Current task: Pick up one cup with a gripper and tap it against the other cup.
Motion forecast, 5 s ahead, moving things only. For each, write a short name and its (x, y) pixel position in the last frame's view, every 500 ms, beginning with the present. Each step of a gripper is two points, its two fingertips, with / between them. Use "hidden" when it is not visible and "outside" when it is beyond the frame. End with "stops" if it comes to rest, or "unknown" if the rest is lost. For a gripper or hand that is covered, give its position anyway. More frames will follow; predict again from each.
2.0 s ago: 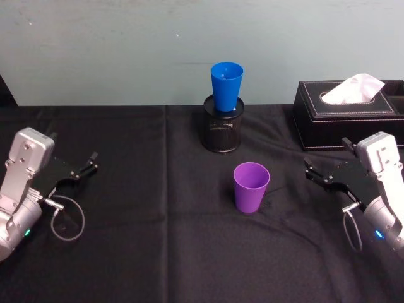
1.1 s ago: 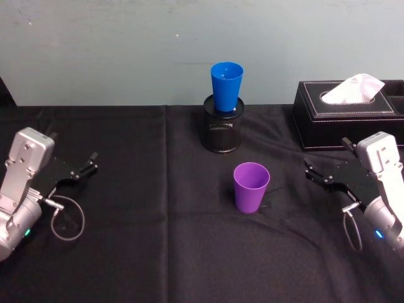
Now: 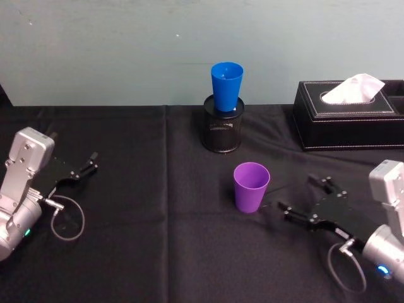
purple plastic cup: (251, 187) (251, 187) (251, 187) (251, 180) (251, 171) (251, 162) (249, 158) stops
right gripper: (280, 205)/(311, 178) (260, 201)/(289, 175) (240, 197)/(267, 173) (234, 187)/(261, 166) (232, 176)/(259, 157) (229, 165)/(256, 149) (228, 161)/(255, 145) stops

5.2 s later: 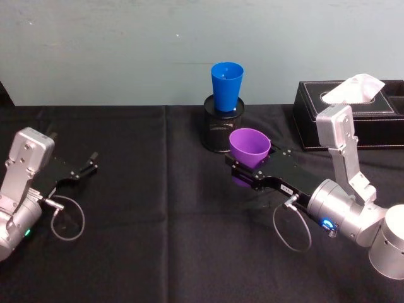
purple plastic cup: (249, 156) (249, 156) (249, 156) (249, 156) (249, 156) (249, 156) (249, 156) (249, 156) (247, 154) (242, 141) (237, 124)
right gripper: (227, 158)/(254, 142) (227, 158)/(254, 142) (227, 158)/(254, 142) (227, 158)/(254, 142) (227, 158)/(254, 142) (227, 158)/(254, 142) (227, 158)/(254, 142) (227, 158)/(254, 142) (226, 157)/(253, 141) (221, 142)/(248, 126) (216, 123)/(243, 109)

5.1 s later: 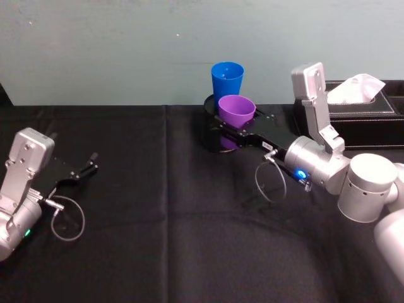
purple plastic cup: (235, 121) (236, 111) (236, 105) stops
right gripper: (215, 119)/(242, 105) (217, 109)/(243, 97) (217, 102)/(242, 90) stops

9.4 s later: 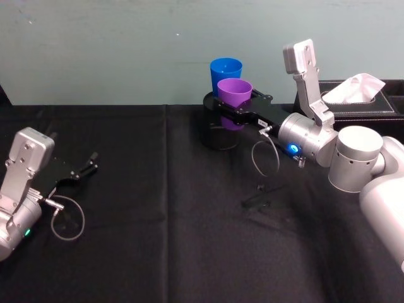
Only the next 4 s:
purple plastic cup: (234, 104) (234, 104) (234, 104) (238, 121) (242, 158) (243, 171) (243, 178) (244, 184) (244, 184)
right gripper: (215, 100)/(241, 88) (215, 100)/(241, 88) (215, 100)/(241, 88) (219, 119)/(246, 106) (223, 159)/(251, 143) (228, 161)/(259, 144) (232, 153)/(266, 135) (245, 146)/(283, 129) (295, 141)/(336, 133)

